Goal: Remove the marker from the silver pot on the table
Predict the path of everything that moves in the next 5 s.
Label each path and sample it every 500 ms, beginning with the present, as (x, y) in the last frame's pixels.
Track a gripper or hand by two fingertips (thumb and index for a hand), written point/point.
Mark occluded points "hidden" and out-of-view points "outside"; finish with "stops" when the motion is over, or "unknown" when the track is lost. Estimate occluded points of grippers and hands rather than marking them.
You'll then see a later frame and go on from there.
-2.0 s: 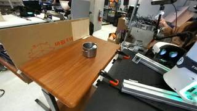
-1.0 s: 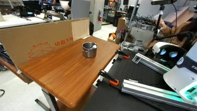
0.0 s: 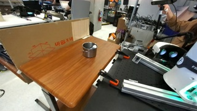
black and white marker: (91, 50) (91, 50) (91, 50) (91, 50) (91, 50) (91, 50) (91, 50) (91, 50) (91, 50) (91, 47) (92, 42)
human hand: (165, 5)/(162, 7) (162, 11)/(157, 13) (160, 18)/(156, 20) (159, 23)/(155, 25) (158, 29)/(155, 31) (159, 31)/(156, 33) (160, 32)/(157, 34) (161, 33)/(158, 36) (161, 33)/(158, 35) (161, 30)/(157, 33) (162, 26)/(158, 28)
gripper: (126, 4)/outside (120, 9)/(114, 3) (113, 19)/(106, 15) (106, 26)/(97, 25) (100, 32)/(91, 32) (97, 38)/(88, 39) (97, 43)/(88, 46) (96, 46)/(89, 48) (94, 47)/(92, 47) (94, 45)/(92, 46) (93, 39)/(91, 39)

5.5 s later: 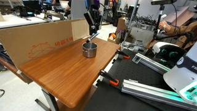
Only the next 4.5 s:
black and white marker: (93, 37) (94, 35) (96, 33) (98, 35) (98, 38) (97, 40) (96, 42) stops
human hand: (163, 21)/(159, 24) (163, 24)/(159, 27) (162, 27)/(158, 30) (162, 32)/(158, 35) (161, 35)/(158, 38) (162, 37)/(158, 39) (162, 39)/(159, 41) (162, 39)/(159, 41) (164, 28)/(160, 31) (165, 26)/(161, 29)
gripper: (98, 33)/(96, 33) (99, 30)/(97, 30) (100, 31)/(98, 31) (103, 34)/(101, 34) (101, 36)/(99, 37) (100, 42)/(98, 42) (99, 43)/(97, 43) (101, 41)/(93, 42) (101, 38)/(92, 39) (104, 31)/(96, 32)

